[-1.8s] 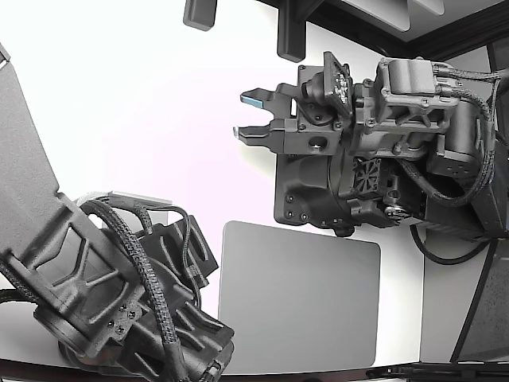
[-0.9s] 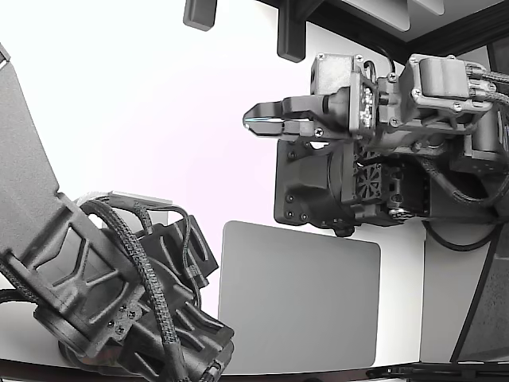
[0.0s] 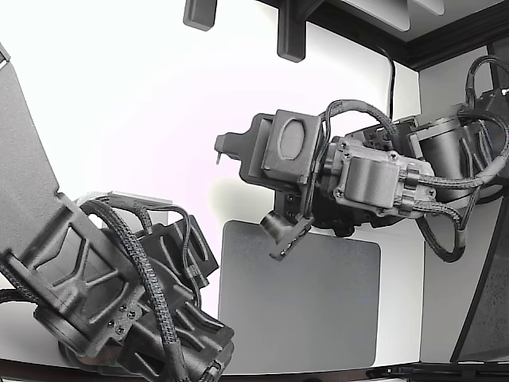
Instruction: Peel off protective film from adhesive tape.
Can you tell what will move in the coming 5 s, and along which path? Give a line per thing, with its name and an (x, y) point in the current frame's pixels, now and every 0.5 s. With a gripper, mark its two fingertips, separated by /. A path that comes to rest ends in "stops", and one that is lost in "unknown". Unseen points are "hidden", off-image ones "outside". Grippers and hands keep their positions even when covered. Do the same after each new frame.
right gripper: (216, 143)/(217, 148) (205, 162)/(207, 167) (197, 174)/(198, 180) (190, 185)/(192, 191) (186, 190)/(188, 195) (183, 190)/(184, 195) stops

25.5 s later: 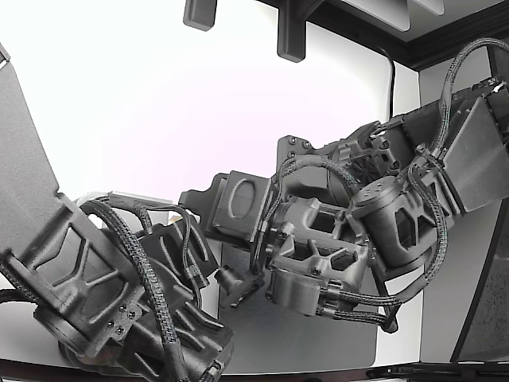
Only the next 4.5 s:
right gripper: (180, 198)/(181, 204) (180, 202)/(181, 208) (179, 205)/(181, 210) (178, 205)/(179, 211) (180, 206)/(181, 212) (183, 205)/(185, 212) (211, 172)/(215, 188) (233, 139)/(237, 164) (236, 121)/(237, 151) (239, 103)/(236, 138)

